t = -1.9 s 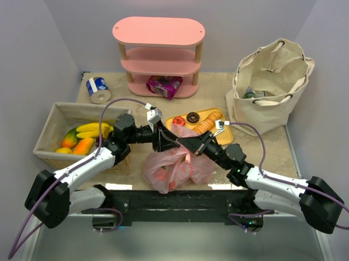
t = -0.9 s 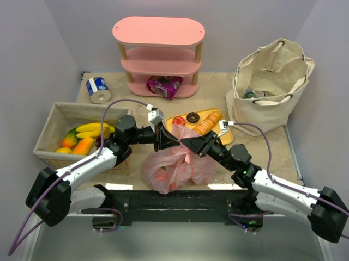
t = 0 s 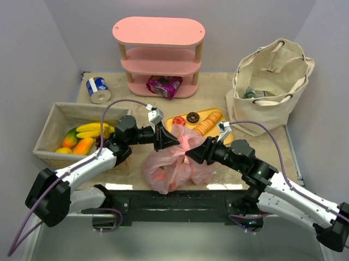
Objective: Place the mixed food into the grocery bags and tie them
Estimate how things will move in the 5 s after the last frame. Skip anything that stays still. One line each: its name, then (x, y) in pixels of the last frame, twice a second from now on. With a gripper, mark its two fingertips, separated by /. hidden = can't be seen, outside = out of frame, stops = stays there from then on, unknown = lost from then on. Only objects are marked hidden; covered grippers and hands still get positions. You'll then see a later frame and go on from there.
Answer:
pink plastic grocery bag: (178, 162) (178, 162) (178, 161) (179, 158) (183, 156) (188, 156) (184, 140) (169, 135) (170, 140) stops
robot's left gripper: (180, 142)/(180, 142) (180, 141)/(180, 141) (180, 140)/(180, 140) (171, 130)/(171, 130) (156, 122)/(156, 122) (152, 124)/(152, 124) (149, 110)/(149, 110) (130, 100)/(130, 100) (129, 113)/(129, 113) (128, 118)/(128, 118) (126, 119)/(126, 119)
robot's right gripper: (186, 153)/(192, 151) (184, 156)/(188, 154) (182, 156)/(183, 156) (195, 148)/(195, 148) (206, 149)/(206, 149) (215, 148)/(215, 148) (204, 136)/(204, 136) (190, 137)/(190, 137) (199, 146)/(199, 146) (204, 150)/(204, 150) (206, 150)/(206, 150)

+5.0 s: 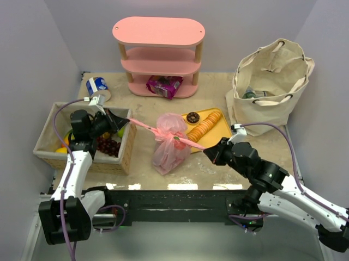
pink plastic grocery bag: (170, 142) (167, 142) (166, 144) (166, 144) (175, 133) (217, 85) (254, 47) (258, 63) (263, 79) (266, 87) (268, 87)
robot's left gripper: (126, 119)/(126, 119) (116, 105)/(128, 108) (100, 85)/(120, 88) (105, 92)/(124, 94) (107, 93)/(125, 96) (108, 93)/(125, 96) (108, 92)/(126, 96) (110, 93)/(128, 97) (118, 97)/(135, 100) (116, 92)/(133, 92) (104, 95)/(123, 94)
robot's right gripper: (206, 150)/(206, 150) (199, 148)/(215, 145) (164, 139)/(181, 128) (154, 148)/(168, 132) (159, 144)/(170, 132) (168, 99)/(168, 99) (268, 23)/(268, 23) (271, 81)/(272, 81) (253, 85)/(275, 87) (243, 65)/(266, 67) (234, 100)/(254, 99)

